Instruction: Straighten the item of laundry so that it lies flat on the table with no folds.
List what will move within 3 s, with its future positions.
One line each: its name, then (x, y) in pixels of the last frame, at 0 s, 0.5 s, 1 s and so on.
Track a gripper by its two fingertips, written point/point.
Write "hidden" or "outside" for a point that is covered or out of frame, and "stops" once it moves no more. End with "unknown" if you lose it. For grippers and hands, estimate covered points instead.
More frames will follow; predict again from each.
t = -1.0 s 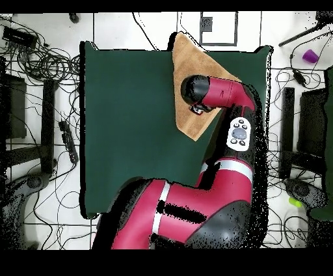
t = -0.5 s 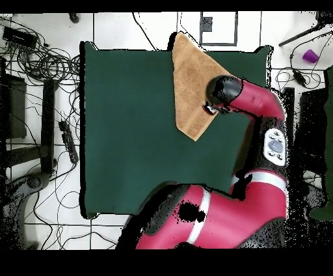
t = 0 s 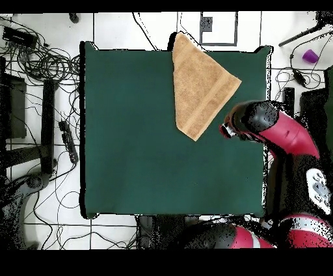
gripper: (228, 128)/(228, 128) (220, 122)/(220, 122) (209, 112)/(209, 112) (202, 107)/(202, 107) (202, 107)/(202, 107) (203, 108)/(203, 108) (208, 108)/(208, 108)

